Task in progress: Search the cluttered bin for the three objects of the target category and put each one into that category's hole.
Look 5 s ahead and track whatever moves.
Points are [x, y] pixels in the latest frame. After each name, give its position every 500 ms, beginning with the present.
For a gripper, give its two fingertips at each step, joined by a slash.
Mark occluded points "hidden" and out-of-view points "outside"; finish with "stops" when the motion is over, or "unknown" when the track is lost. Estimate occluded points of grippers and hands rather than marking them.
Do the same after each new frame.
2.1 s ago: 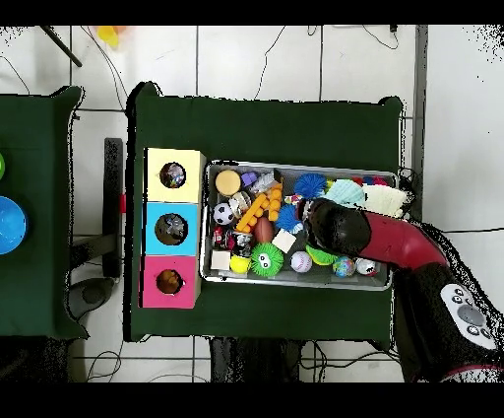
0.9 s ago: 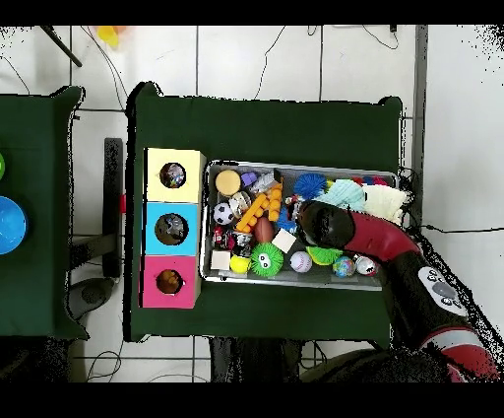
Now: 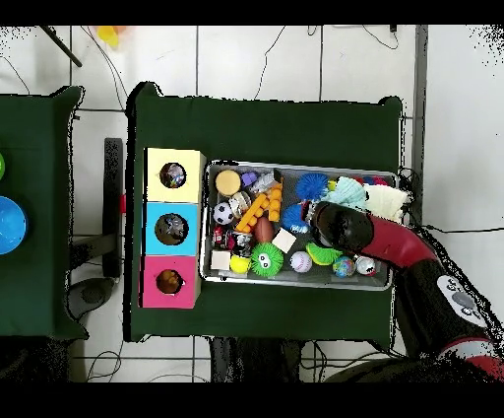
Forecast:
blue spiky ball: [297, 218] [297, 218] [296, 212] [301, 195] [301, 192] [297, 202] [292, 213] stops
crumpled multicoloured wrapper: hidden hidden [302, 192] [313, 181] [315, 177] [305, 179] [292, 182] stops
gripper: [309, 208]/[322, 211] [314, 208]/[314, 208] [311, 206]/[311, 206] [310, 197]/[310, 197] [314, 191]/[314, 191] [309, 194]/[309, 194] [297, 195]/[312, 198] [296, 195]/[311, 198] [298, 189]/[313, 192] [302, 174]/[317, 177] [297, 169]/[312, 172]

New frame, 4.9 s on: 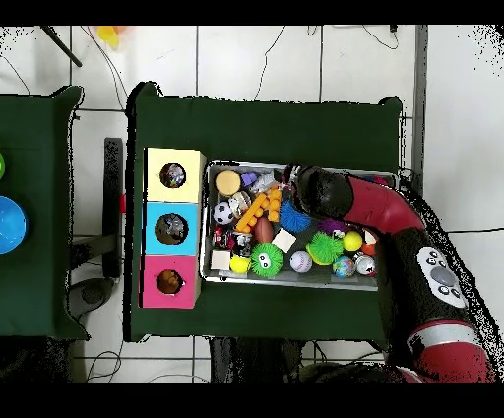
gripper: [297, 169]/[311, 172] [280, 169]/[294, 171] [282, 169]/[297, 171] [291, 168]/[306, 170] [291, 167]/[306, 169] [292, 167]/[305, 169] [293, 167]/[305, 169] [300, 169]/[301, 169] [302, 181]/[302, 181] [297, 193]/[299, 193] [289, 192]/[304, 194]

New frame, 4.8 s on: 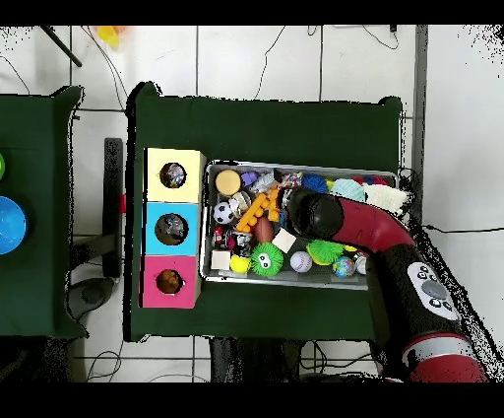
blue spiky ball: [314, 188] [314, 188] [314, 188] [314, 188] [315, 188] [317, 187] [316, 185] [314, 185] [309, 184] [301, 182] [301, 176]
gripper: [289, 194]/[304, 196] [290, 188]/[305, 191] [288, 191]/[302, 193] [287, 190]/[301, 193] [291, 188]/[304, 190] [296, 183]/[309, 186] [297, 174]/[311, 177] [303, 176]/[303, 176] [303, 176]/[303, 176] [304, 181]/[304, 181] [308, 180]/[309, 180]

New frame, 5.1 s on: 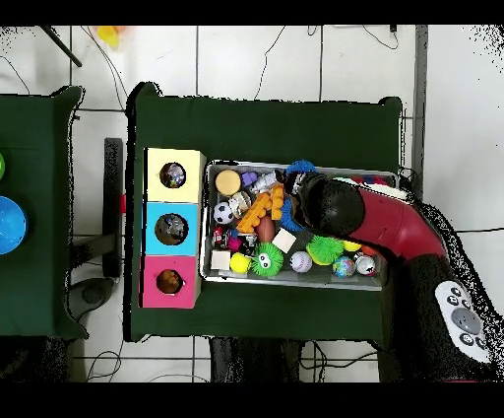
blue spiky ball: [301, 175] [298, 184] [290, 202] [287, 217] [296, 226] stops
gripper: [309, 179]/[309, 180] [302, 190]/[302, 190] [291, 208]/[292, 208] [290, 222]/[290, 222] [297, 226]/[298, 226] [297, 227]/[298, 227] [297, 235]/[298, 235] [299, 235]/[300, 235] [297, 238]/[297, 238] stops

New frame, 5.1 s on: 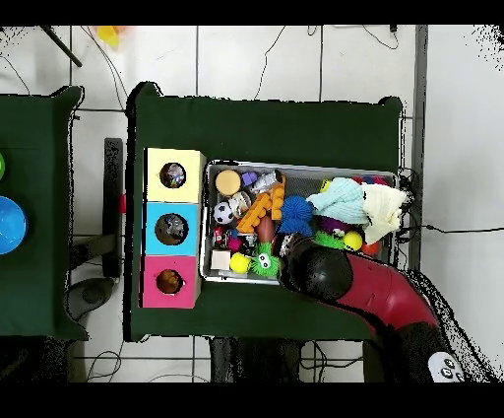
blue spiky ball: [295, 225] [295, 222] [293, 221] [292, 220] [290, 219] [288, 218] [286, 217] [278, 211] [272, 207] stops
crumpled multicoloured wrapper: hidden hidden hidden hidden hidden hidden [277, 220] [262, 209] [249, 200] stops
gripper: [296, 241]/[296, 241] [295, 241]/[295, 241] [293, 238]/[294, 238] [294, 236]/[294, 236] [293, 229]/[293, 229] [291, 227]/[291, 227] [290, 224]/[293, 225] [284, 222]/[300, 226] [279, 215]/[296, 219] [267, 213]/[284, 217] [257, 216]/[273, 219]

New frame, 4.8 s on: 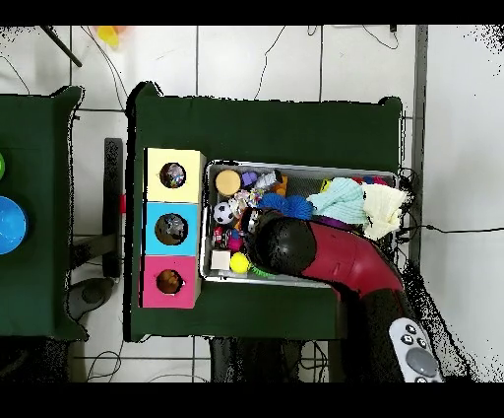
gripper: [260, 214]/[276, 218] [250, 213]/[266, 216] [246, 209]/[261, 211] [252, 202]/[268, 205] [256, 192]/[271, 195] [260, 181]/[275, 184] [259, 179]/[275, 182] [255, 183]/[270, 186] [266, 182]/[266, 182] [269, 177]/[270, 177] [262, 175]/[277, 178]

